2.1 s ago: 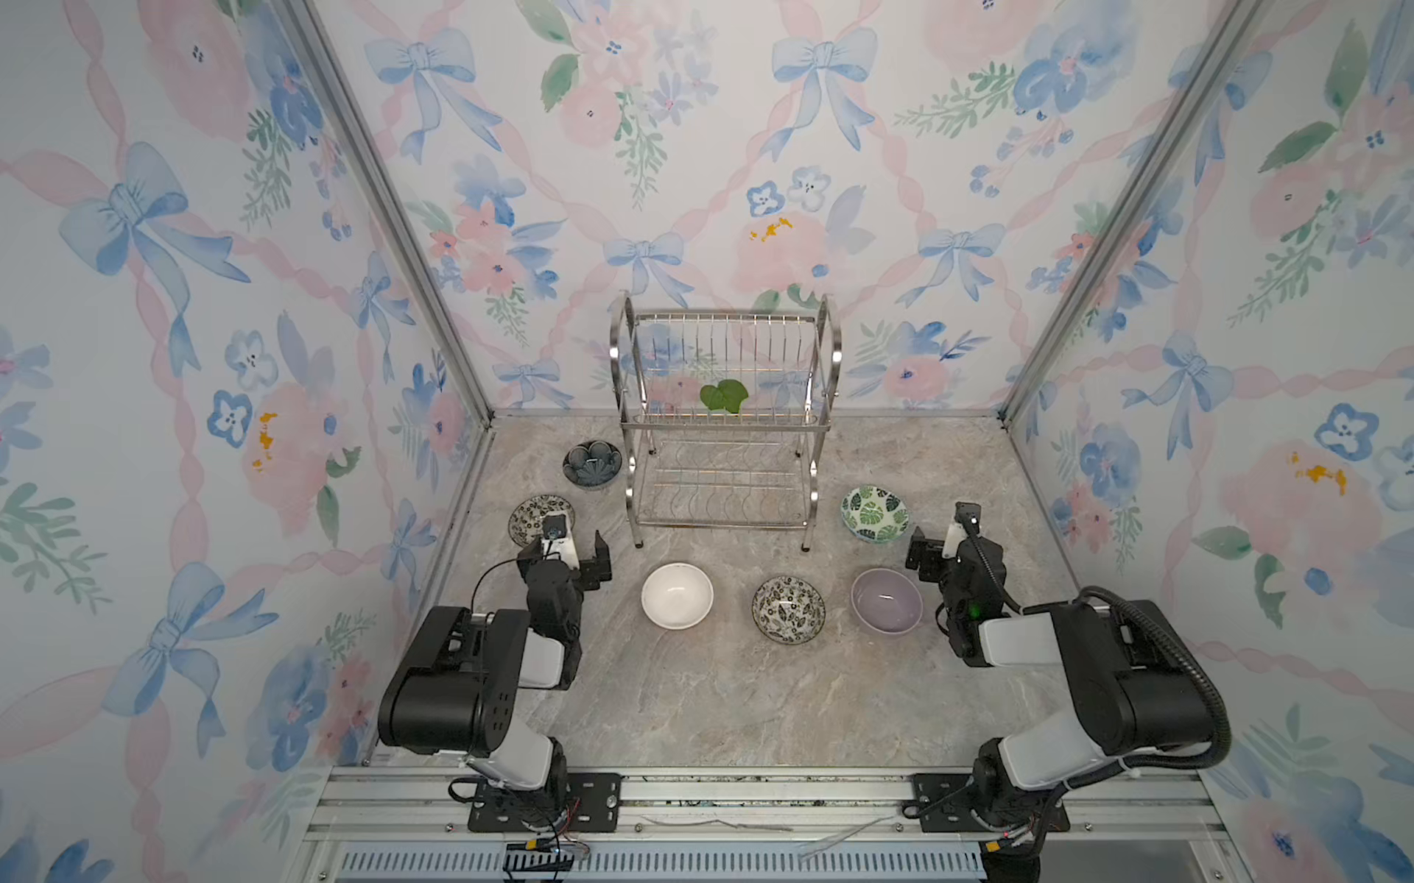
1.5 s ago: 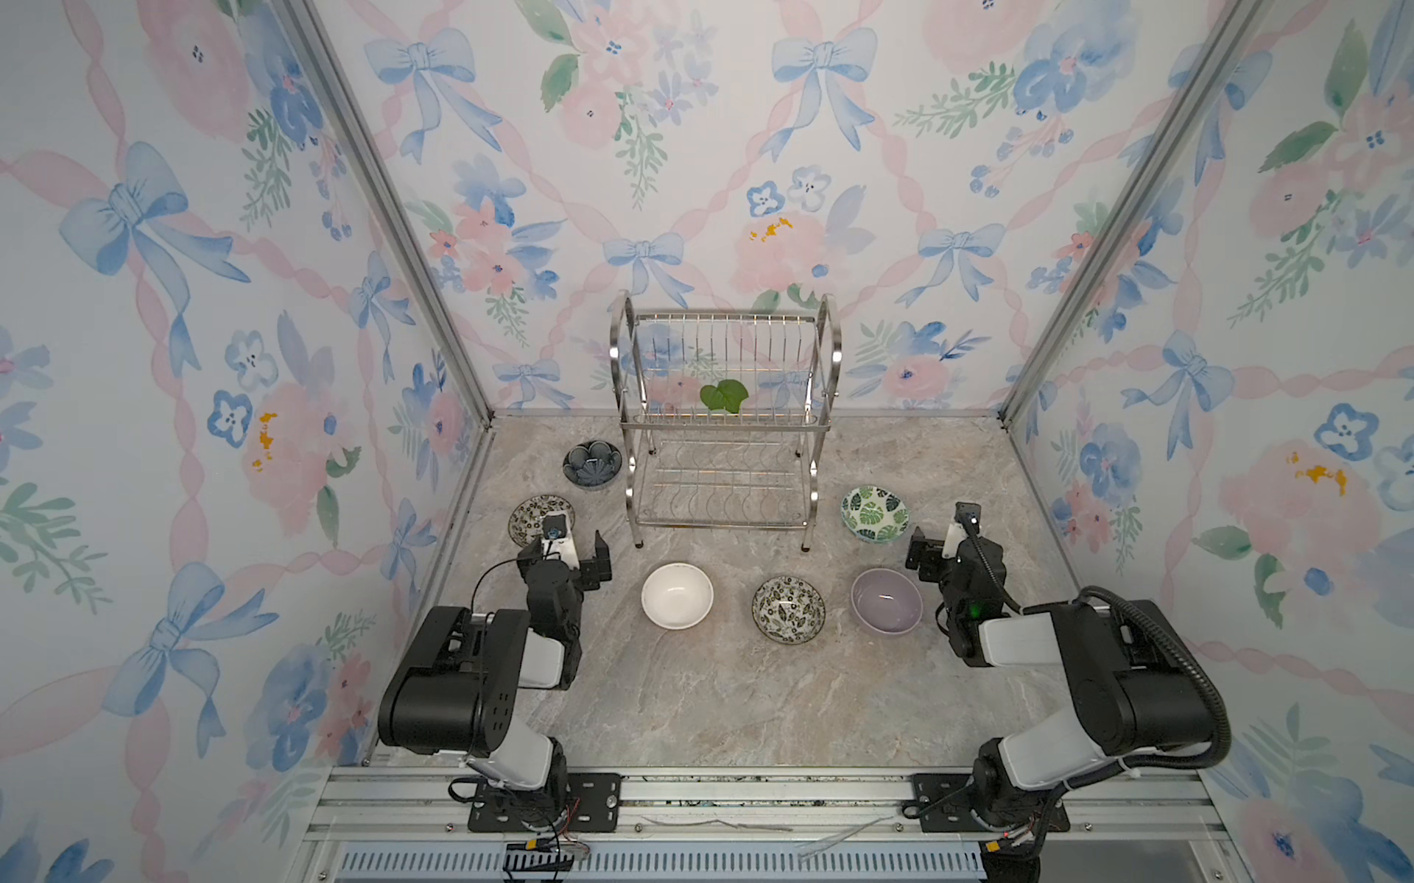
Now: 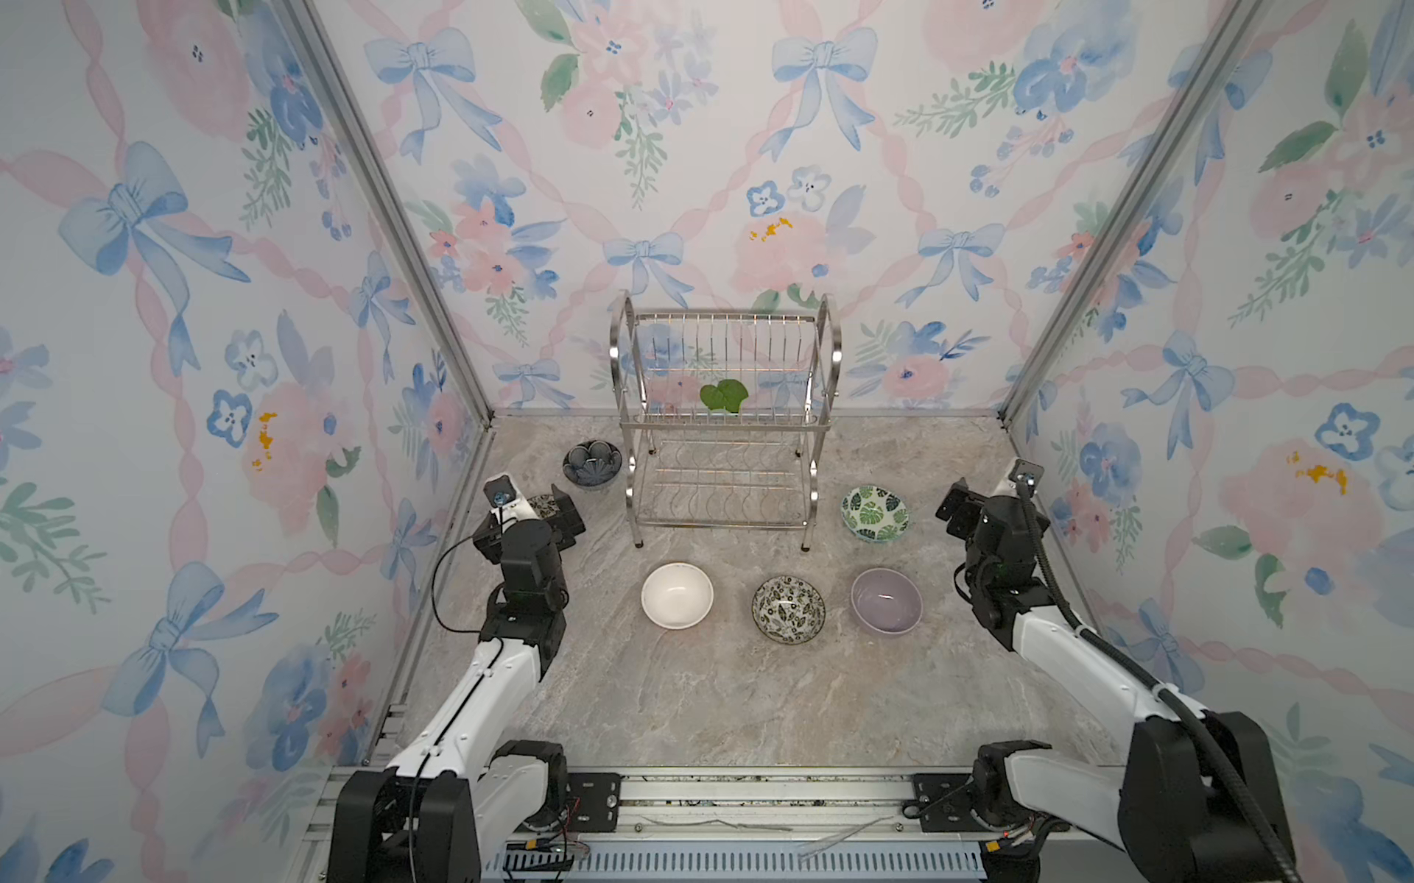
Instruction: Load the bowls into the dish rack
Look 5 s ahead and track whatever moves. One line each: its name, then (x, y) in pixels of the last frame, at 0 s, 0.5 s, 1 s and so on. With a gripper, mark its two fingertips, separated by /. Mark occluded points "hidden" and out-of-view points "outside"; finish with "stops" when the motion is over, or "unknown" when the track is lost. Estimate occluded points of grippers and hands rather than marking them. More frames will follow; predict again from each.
robot's left gripper: (497, 511)/(556, 488) (556, 478)/(617, 471) (568, 504)/(627, 495) (570, 506)/(628, 497) (576, 511)/(633, 503) (576, 511)/(633, 503) (572, 512)/(630, 502) (542, 518)/(599, 499) (517, 535)/(572, 507) (571, 522)/(624, 506) (601, 527)/(653, 517)
robot's right gripper: (964, 484)/(1021, 506) (893, 480)/(944, 494) (815, 516)/(870, 512) (794, 504)/(840, 503) (799, 500)/(819, 499) (820, 486)/(827, 486) (812, 485)/(843, 484) (803, 498)/(858, 491) (801, 510)/(857, 501) (816, 516)/(868, 515) (800, 505)/(839, 506)

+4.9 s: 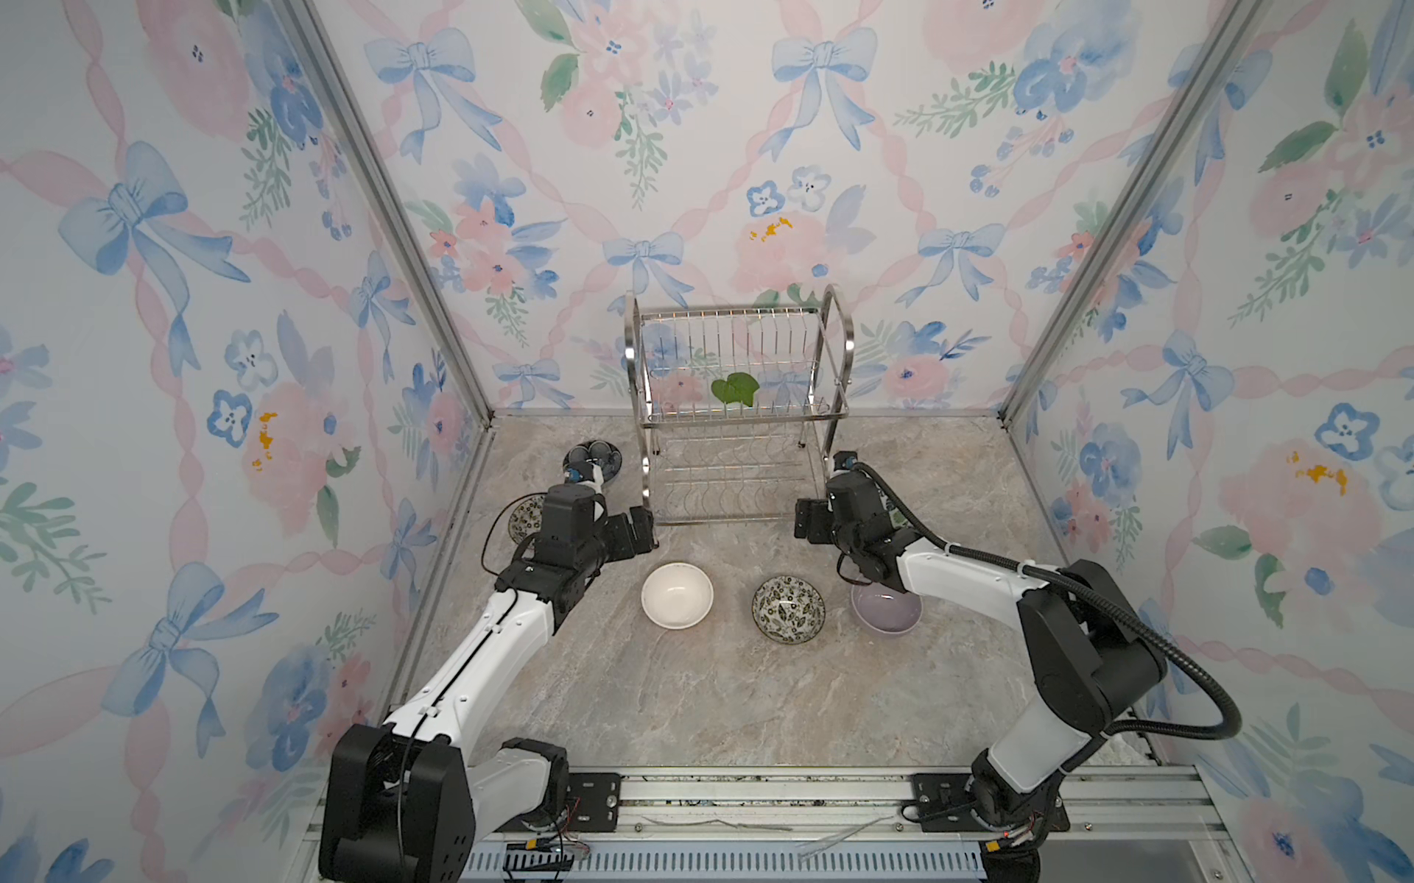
robot's left gripper: (600, 527)/(652, 516) (605, 526)/(656, 516) (603, 525)/(654, 515) (589, 522)/(641, 510) (543, 535)/(593, 507) (503, 584)/(541, 538) (509, 561)/(537, 520) (514, 562)/(531, 534) (525, 559)/(531, 551) stops
robot's right gripper: (798, 507)/(843, 508) (814, 494)/(825, 495) (809, 484)/(825, 485) (799, 480)/(849, 481) (784, 529)/(838, 519) (723, 555)/(773, 527) (724, 559)/(773, 531) (732, 551)/(783, 525) (737, 548)/(788, 525) stops

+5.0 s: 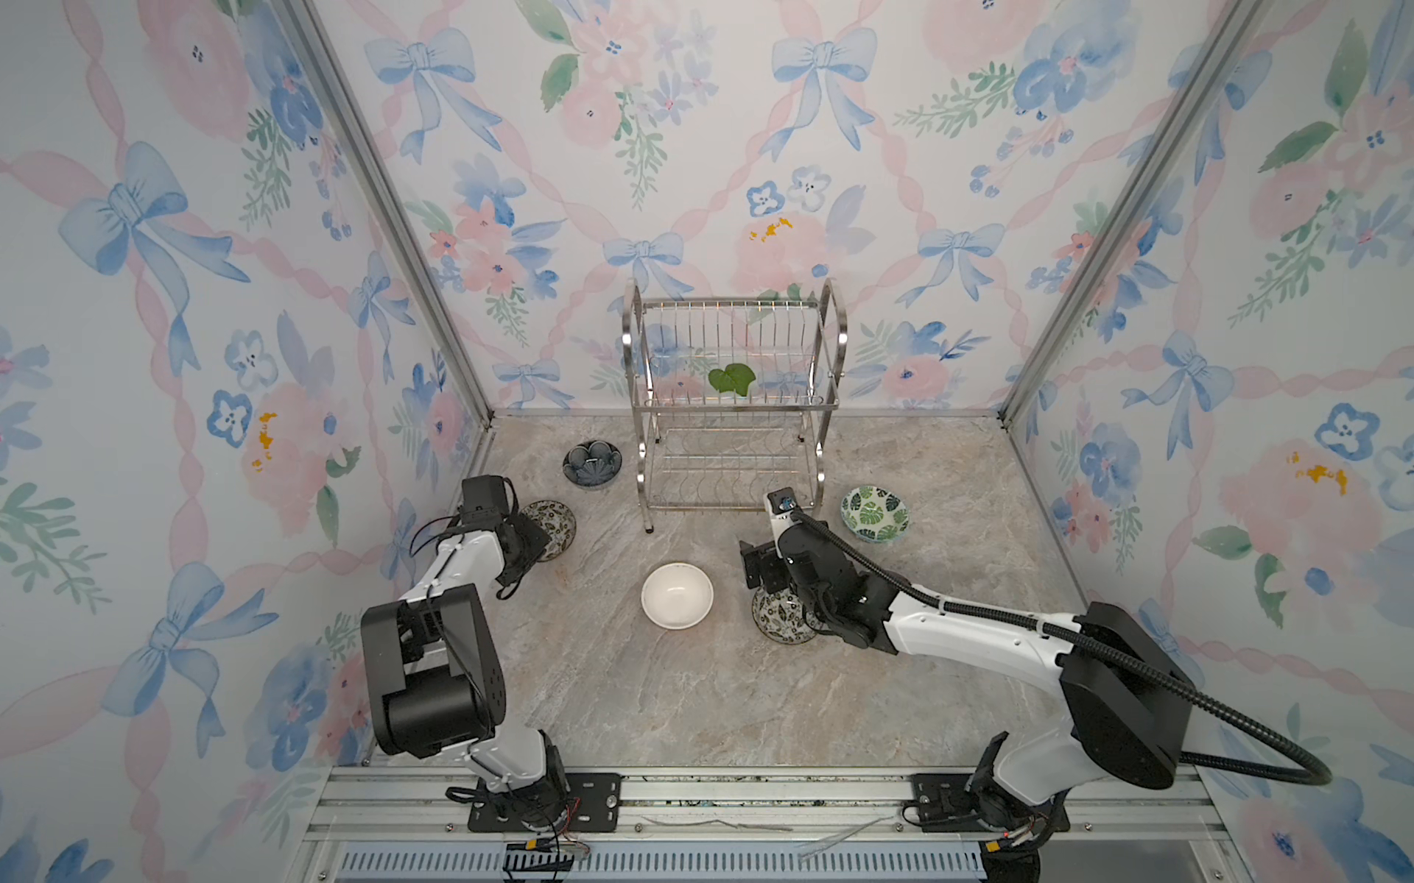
pink bowl with black floral interior: (544, 528) (550, 521) (550, 523) (555, 525) (572, 525) (614, 534) (603, 501) (605, 501) (603, 494) (601, 497) (588, 492)
robot's left gripper: (531, 556)/(537, 550) (521, 550)/(531, 538) (524, 555)/(535, 542) (534, 552)/(536, 551) (550, 548)/(552, 546) (585, 548)/(587, 547) (574, 520)/(577, 518) (573, 518)/(575, 517) (574, 509)/(577, 507) (572, 510)/(575, 508) (564, 516)/(567, 515)
robot's right gripper: (743, 544)/(794, 526) (743, 544)/(794, 525) (743, 544)/(794, 525) (744, 542)/(795, 525) (745, 544)/(796, 526) (748, 533)/(799, 522) (683, 455)/(718, 480) (623, 455)/(643, 494) (594, 434)/(607, 472) (592, 449)/(600, 471) (578, 465)/(579, 467)

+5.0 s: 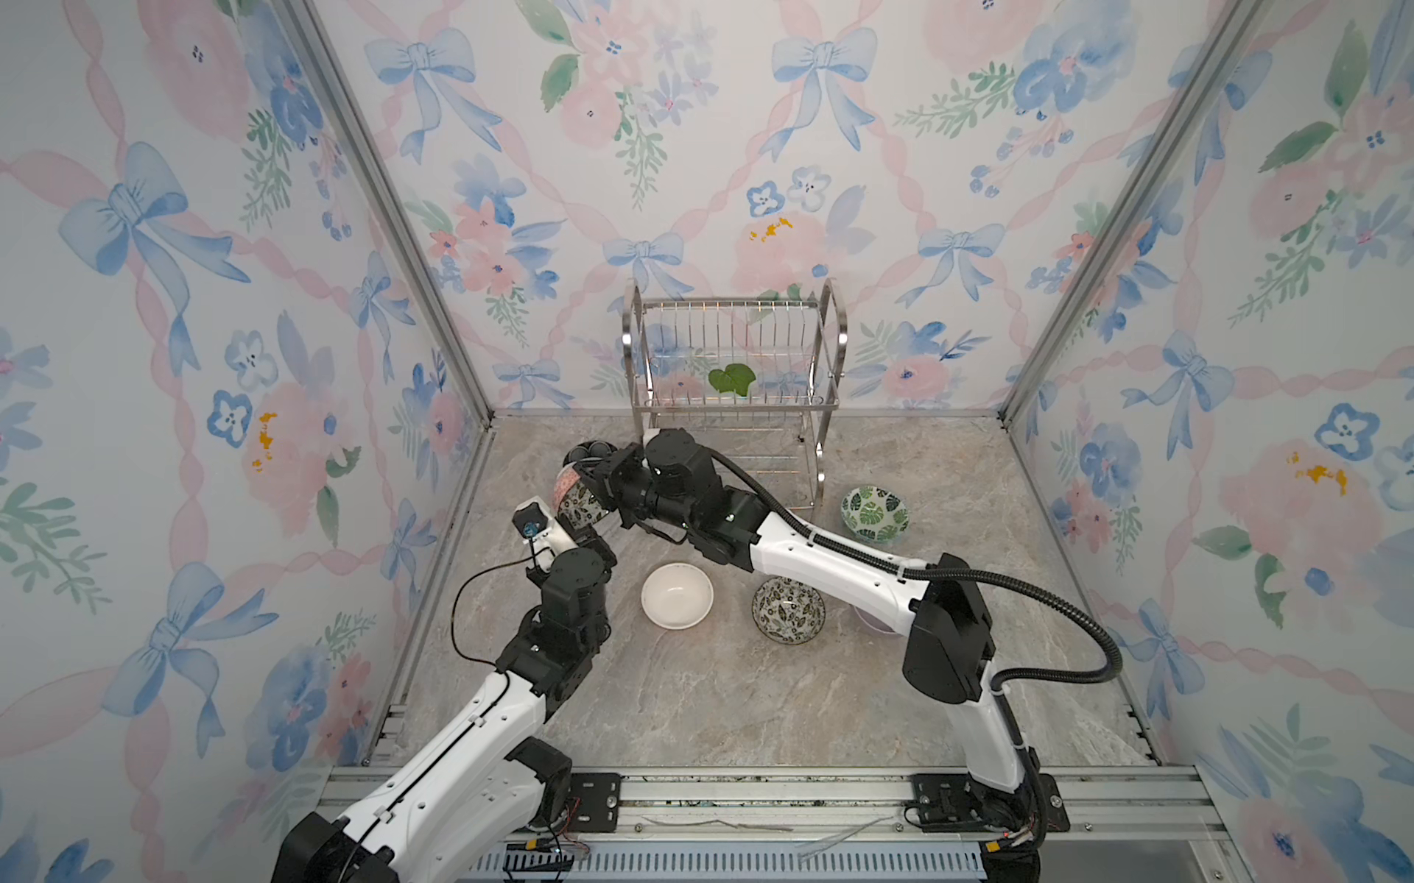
pink bowl with black floral interior: (588, 492) (611, 494) (652, 531) (694, 490) (720, 488) (716, 483) (722, 475) (731, 481) stops
robot's left gripper: (564, 516)/(567, 515) (554, 521)/(582, 507) (534, 541)/(589, 510) (595, 489)/(655, 484) (607, 469)/(668, 475) (609, 505)/(660, 493) (620, 494)/(664, 479) (635, 486)/(657, 479) (637, 485)/(650, 482) (639, 487)/(644, 486) (642, 500)/(648, 500)
robot's right gripper: (578, 465)/(579, 467) (599, 470)/(600, 472) (639, 511)/(640, 513) (681, 488)/(682, 489) (708, 491)/(709, 491) (706, 485)/(707, 485) (711, 474)/(713, 474) (720, 481)/(721, 481) (724, 477)/(725, 477) stops

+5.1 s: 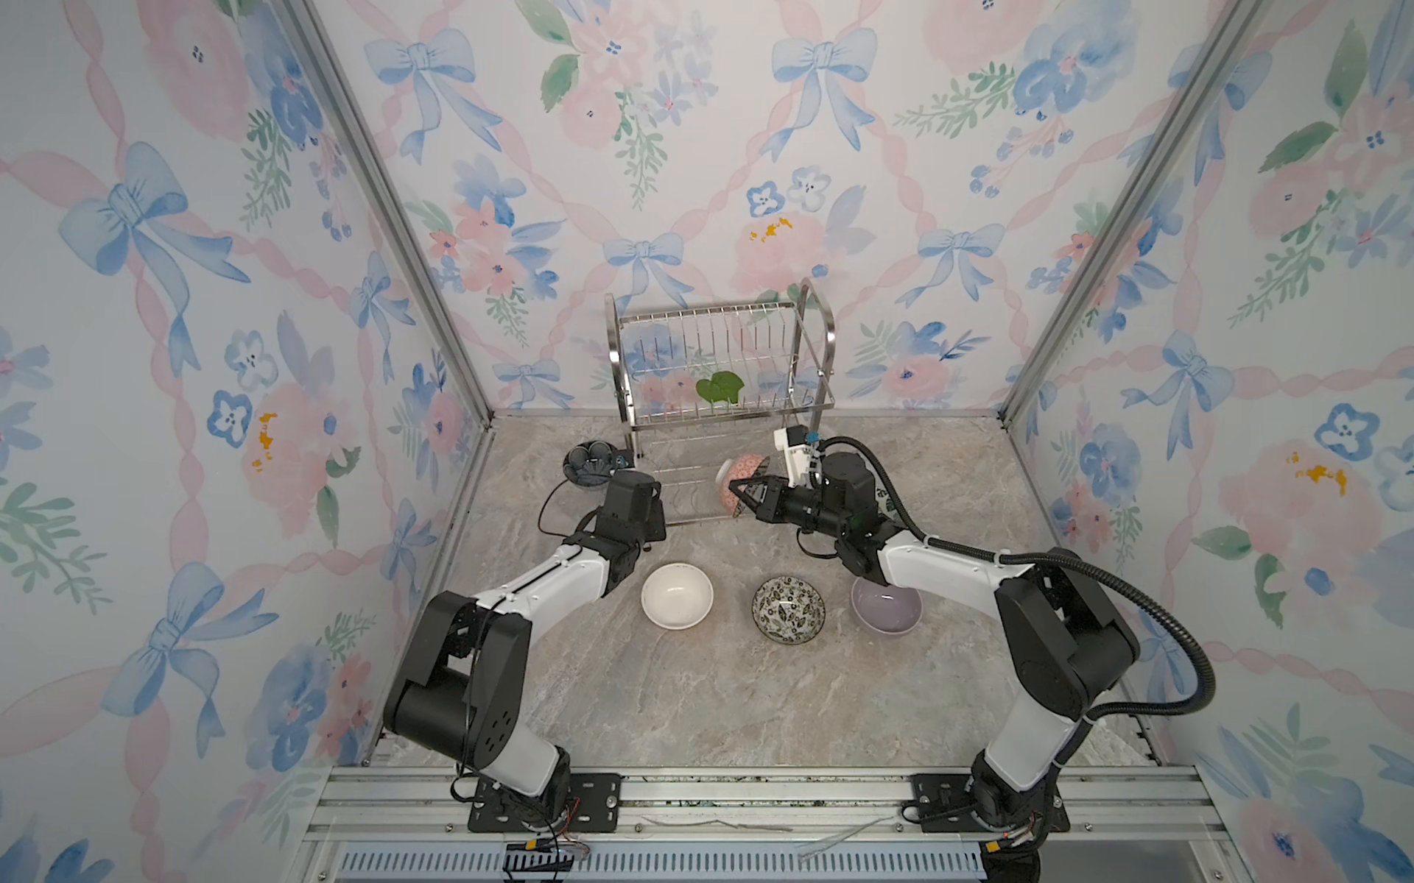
metal two-tier dish rack: (722, 406) (723, 421) (738, 417) (742, 417) (745, 417) stops
pink bowl with black floral interior: (742, 486) (719, 500) (696, 484) (692, 465) (690, 454) (687, 448) stops
robot's right gripper: (730, 485)/(731, 485) (707, 505)/(708, 505) (685, 483)/(686, 483) (680, 462)/(682, 462) (677, 449)/(678, 449) (674, 443)/(675, 443) (672, 435)/(673, 435) (675, 433)/(676, 433) (681, 438)/(682, 438) (683, 441)/(685, 441) (686, 454)/(693, 453)

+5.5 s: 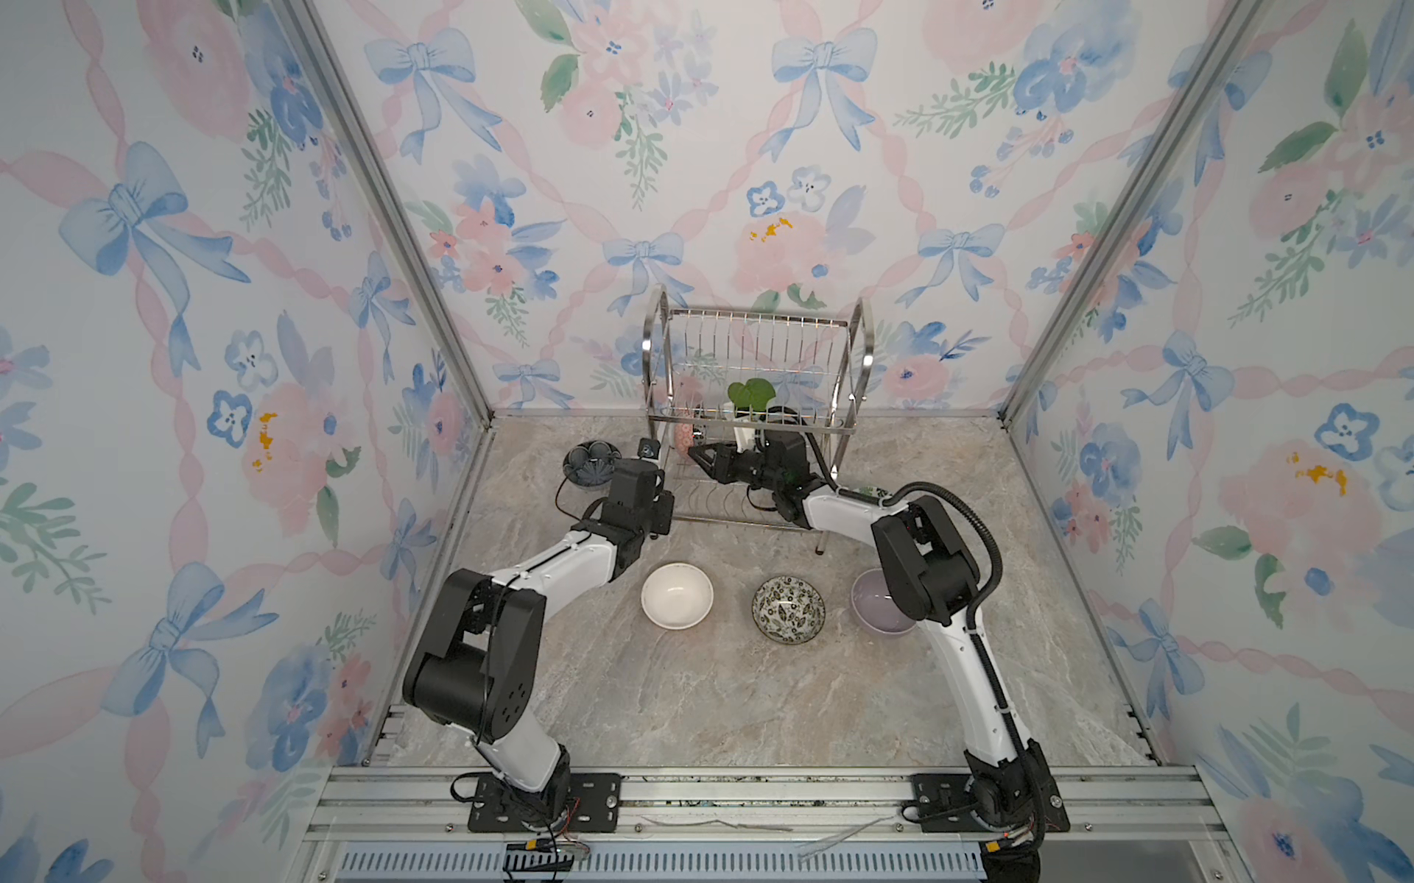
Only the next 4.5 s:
robot's left gripper: (650, 493)/(656, 494) (649, 494)/(656, 495) (649, 495)/(656, 495) (626, 495)/(667, 503) (613, 480)/(670, 486) (606, 506)/(662, 500) (631, 534)/(679, 521) (629, 539)/(676, 525) stops
robot's right gripper: (687, 451)/(695, 450) (698, 471)/(706, 471) (703, 484)/(713, 484) (703, 503)/(718, 499) (711, 511)/(744, 499) (759, 528)/(799, 510) (809, 514)/(855, 512) (794, 502)/(840, 501) (775, 486)/(816, 482) (777, 481)/(822, 477)

